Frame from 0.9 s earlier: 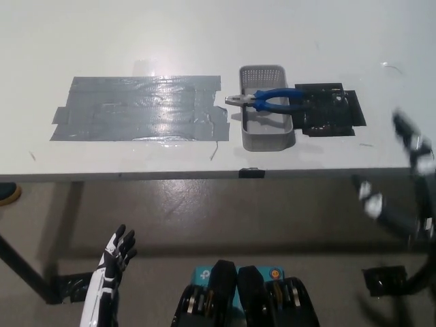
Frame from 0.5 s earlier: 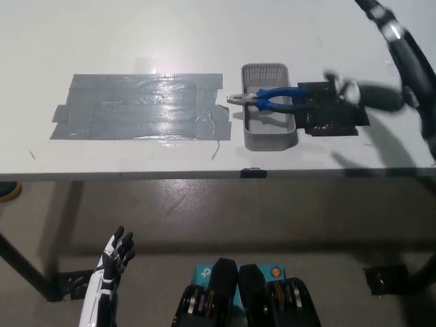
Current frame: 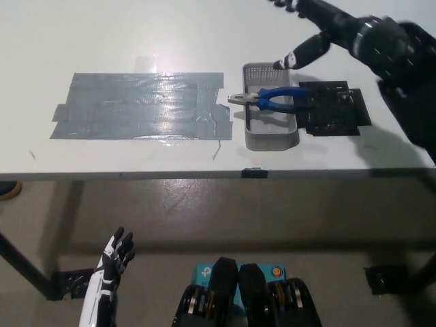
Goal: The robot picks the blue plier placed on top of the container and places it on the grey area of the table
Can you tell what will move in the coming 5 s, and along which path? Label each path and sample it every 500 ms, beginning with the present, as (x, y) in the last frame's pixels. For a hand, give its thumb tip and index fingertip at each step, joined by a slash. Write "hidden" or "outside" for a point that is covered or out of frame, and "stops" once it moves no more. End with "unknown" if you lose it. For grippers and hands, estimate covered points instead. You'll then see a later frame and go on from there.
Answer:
blue-handled pliers: (271, 100) (271, 100) (271, 100) (271, 100) (271, 100) (271, 100) (271, 100) (273, 100) (279, 99) (286, 84) (295, 37)
left robot hand: (108, 258)/(122, 228) (106, 254)/(121, 223) (106, 251)/(121, 220) (112, 253)/(126, 220) (119, 255)/(130, 218) (127, 257)/(136, 217) (133, 260)/(141, 217) (136, 261)/(143, 216) (138, 259)/(147, 216) (140, 259)/(158, 224) (141, 259)/(153, 219)
right robot hand: (275, 66)/(262, 0) (270, 92)/(253, 35) (276, 119)/(257, 68) (278, 131)/(258, 82) (273, 128)/(255, 77) (264, 126)/(249, 77) (258, 127)/(246, 80) (266, 123)/(252, 83) (270, 118)/(259, 87) (274, 101)/(259, 74) (278, 55)/(265, 28)

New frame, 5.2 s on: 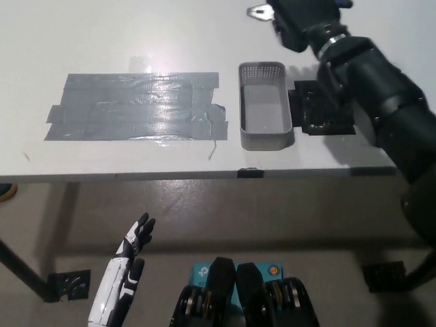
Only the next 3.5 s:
blue-handled pliers: (299, 10) (198, 51) (172, 78) (195, 121) stops
left robot hand: (141, 259)/(147, 213) (141, 260)/(147, 215) (144, 262)/(151, 217) (146, 260)/(153, 213) (149, 252)/(155, 205) (151, 244)/(156, 198) (155, 228)/(159, 187) (153, 213)/(157, 175)
right robot hand: (279, 29)/(269, 1) (181, 68)/(166, 40) (156, 99)/(140, 69) (190, 96)/(172, 49) (205, 59)/(201, 28) (219, 0)/(235, 0) (268, 143)/(287, 70) (309, 166)/(364, 81)

